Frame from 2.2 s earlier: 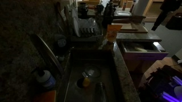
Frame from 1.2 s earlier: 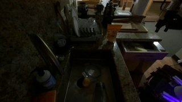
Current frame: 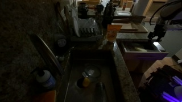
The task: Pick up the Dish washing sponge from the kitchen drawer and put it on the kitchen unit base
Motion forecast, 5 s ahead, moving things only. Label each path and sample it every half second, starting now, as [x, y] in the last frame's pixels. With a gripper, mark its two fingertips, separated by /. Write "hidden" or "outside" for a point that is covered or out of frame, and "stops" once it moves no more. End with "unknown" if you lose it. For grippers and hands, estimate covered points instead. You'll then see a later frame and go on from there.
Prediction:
gripper: [157, 41]/[150, 42] [159, 43]/[151, 44] [158, 45]/[150, 46] [152, 50]/[145, 52] [147, 47]/[141, 49] [146, 46]/[139, 48] [144, 48]/[137, 49] [143, 48]/[138, 49] [140, 48]/[139, 48] [140, 47]/[140, 47] [143, 47]/[138, 48]

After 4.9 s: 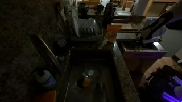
gripper: [142, 47]/[138, 48] [144, 47]/[136, 47] [144, 46]/[136, 45] [144, 48]/[136, 46] [145, 49]/[137, 47] [145, 50]/[137, 48] [144, 49]/[136, 47] [144, 49]/[136, 48] [141, 49]/[138, 48] [140, 48]/[139, 48] [138, 47]/[138, 47]

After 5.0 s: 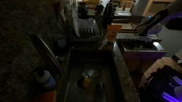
yellow dish sponge: [137, 48] [135, 48] [135, 48] [135, 48] [135, 48] [135, 48] [136, 49] [136, 48] [136, 48] [136, 44] [137, 38]
gripper: [138, 47]/[138, 47] [135, 38]/[135, 38] [142, 37]/[139, 37] [148, 43]/[140, 42] [141, 45]/[133, 44] [140, 47]/[132, 46] [141, 48]/[133, 48] [140, 48]/[132, 48] [138, 48]/[133, 47] [136, 47]/[134, 47] [133, 45]/[131, 45]

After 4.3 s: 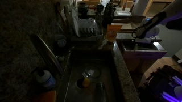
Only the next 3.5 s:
yellow dish sponge: [136, 47] [136, 41] [137, 35] [137, 29] [140, 27] [142, 25] [139, 30] [136, 33]
gripper: [137, 48]/[133, 47] [134, 47]/[133, 47] [132, 42]/[131, 42] [138, 27]/[136, 27] [141, 20]/[140, 20] [142, 24]/[141, 24] [143, 26]/[140, 25] [147, 27]/[142, 24]

